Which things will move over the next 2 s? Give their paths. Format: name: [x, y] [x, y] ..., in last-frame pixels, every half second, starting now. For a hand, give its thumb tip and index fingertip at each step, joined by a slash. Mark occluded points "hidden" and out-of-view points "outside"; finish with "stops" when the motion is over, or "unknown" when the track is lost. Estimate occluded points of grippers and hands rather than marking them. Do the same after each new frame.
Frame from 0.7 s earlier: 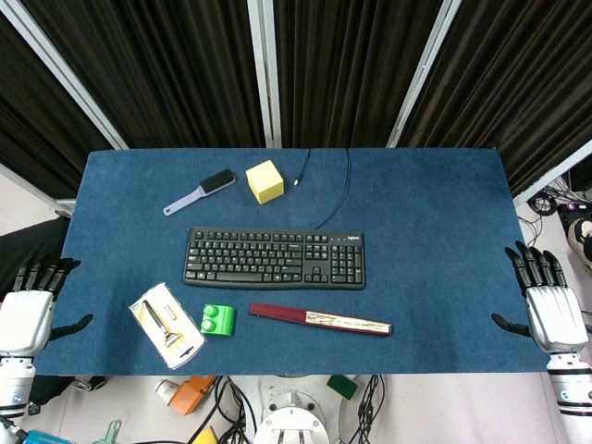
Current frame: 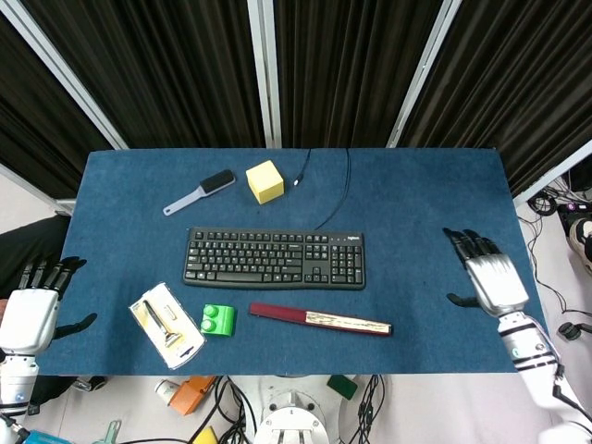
right robot hand: [448, 296]/[444, 229] [371, 273]/[354, 240] [338, 267]/[324, 243] [334, 266]/[319, 242] [373, 247]/[366, 206]

